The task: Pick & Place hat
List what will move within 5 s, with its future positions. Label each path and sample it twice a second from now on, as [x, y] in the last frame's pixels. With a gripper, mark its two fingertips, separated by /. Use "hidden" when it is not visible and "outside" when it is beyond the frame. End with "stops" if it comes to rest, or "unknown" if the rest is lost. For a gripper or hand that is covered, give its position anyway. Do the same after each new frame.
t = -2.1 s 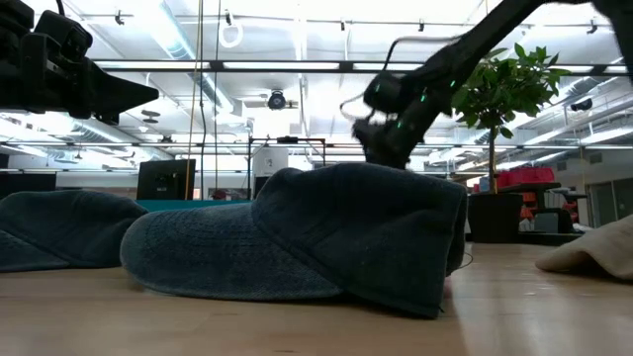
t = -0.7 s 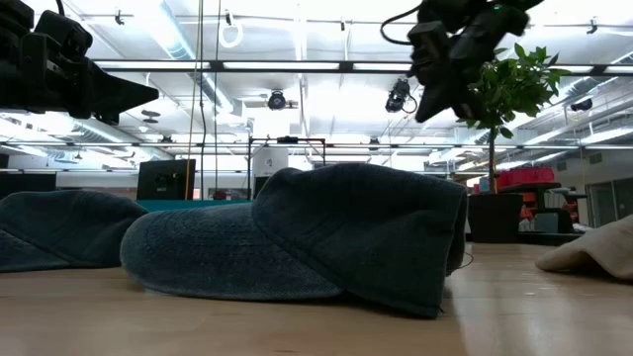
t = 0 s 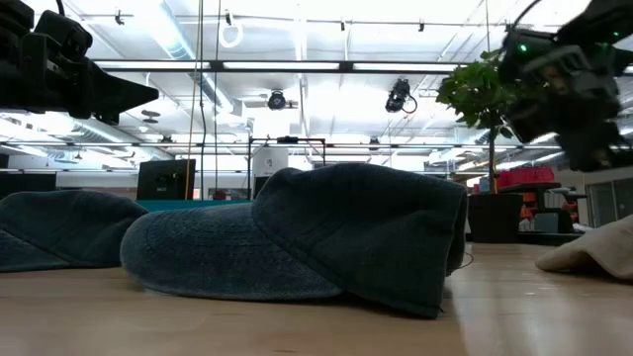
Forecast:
beige cap: [615, 248] [615, 248] [615, 248] [615, 248] [621, 251] [599, 223] [503, 117] [397, 141] [355, 152] [355, 155] [360, 169]
robot's right gripper: [576, 168]/[576, 168] [617, 185]/[627, 200] [613, 207]/outside outside outside [622, 183]/[622, 184] [512, 72]/[512, 72] [412, 105]/[412, 105] [408, 142]/[408, 142] [412, 151]/[412, 151] [411, 145]/[411, 145]

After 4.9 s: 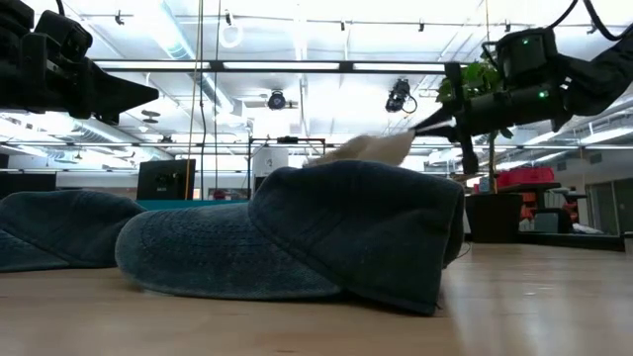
beige cap: [357, 163] [370, 187] [370, 184] hidden hidden hidden hidden hidden hidden hidden hidden
robot's right gripper: [409, 132]/[409, 132] [418, 160]/[418, 160] [425, 171]/[425, 171] [448, 194]/[448, 194] [447, 198]/[449, 200] [434, 184]/[441, 197] [421, 161]/[429, 182] [433, 188]/[439, 196] [419, 161]/[419, 162] [437, 198]/[437, 198] [432, 198]/[432, 198]

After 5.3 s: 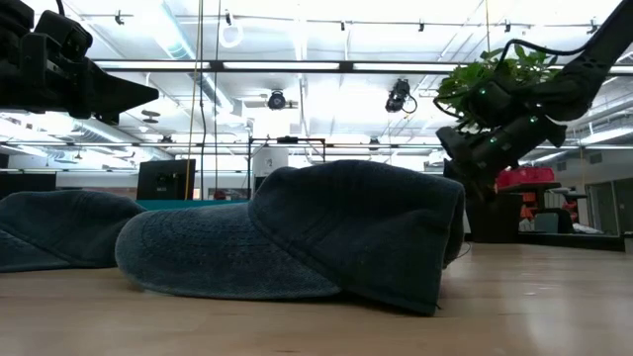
robot's left gripper: [157, 96]/[157, 96] [157, 96]/[157, 96] [157, 95]/[157, 95] [157, 96]/[157, 95] [157, 96]/[157, 96] [157, 96]/[157, 96] [157, 89]/[157, 89] [158, 82]/[158, 82] stops
robot's right gripper: [428, 207]/[428, 207] [416, 166]/[416, 166] [406, 145]/[406, 146] [397, 41]/[396, 45] outside [427, 35]/[426, 39] [462, 41]/[462, 44] [453, 97]/[454, 99] [466, 167]/[467, 169] [458, 139]/[458, 141] [463, 68]/[463, 70]

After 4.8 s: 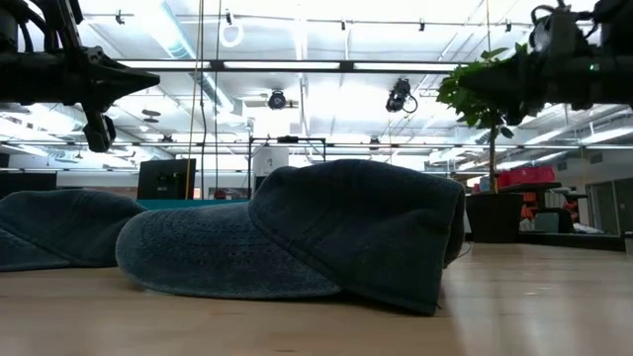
robot's left gripper: [158, 82]/[158, 82] [158, 86]/[158, 86] [156, 89]/[156, 89] [142, 35]/[142, 35] outside outside outside outside [115, 20]/[117, 18] [112, 58]/[147, 33] [126, 117]/[169, 92]
robot's right gripper: [457, 82]/[456, 84] [476, 51]/[475, 54] [484, 79]/[482, 81] [487, 116]/[485, 117] stops

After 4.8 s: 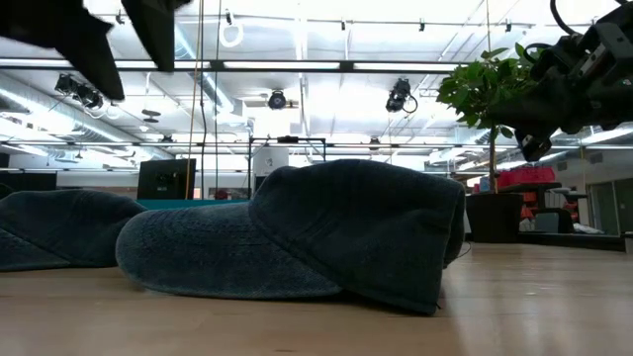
blue denim cap: [301, 237] [301, 237] [301, 237] [328, 239] [374, 241] [420, 243] [439, 140] [457, 38] [308, 81] [238, 115] [221, 142]
blue denim cap: [51, 231] [51, 231] [51, 231] [55, 233] [60, 236] [65, 239] [89, 239] [113, 238] stops
robot's left gripper: [119, 101]/[162, 74] [90, 168]/[142, 131] [101, 211]/[149, 168] [172, 224]/[213, 194] [182, 241]/[222, 201] [219, 219]/[238, 194] [305, 104]/[306, 101] [324, 12]/[324, 9] [241, 35]/[242, 34] [170, 81]/[171, 80] [175, 103]/[175, 102]

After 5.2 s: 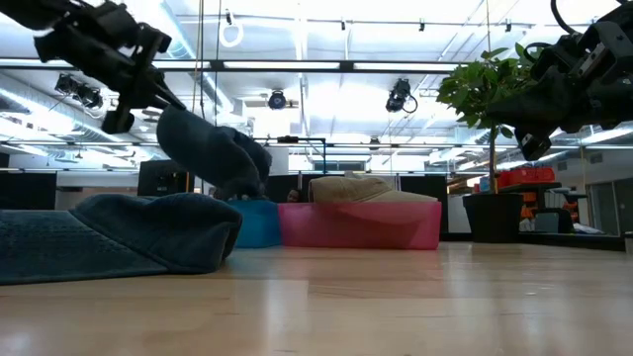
blue denim cap: [215, 153] [218, 172] [211, 198] hidden hidden hidden hidden hidden hidden hidden hidden
robot's left gripper: [182, 110]/[182, 109] [189, 136]/[190, 135] [188, 173]/[189, 172] [145, 201]/[154, 195] [160, 172]/[181, 155] [168, 115]/[187, 94] [147, 92]/[171, 69] [145, 75]/[171, 50] [102, 108]/[138, 79] [29, 133]/[80, 88] outside

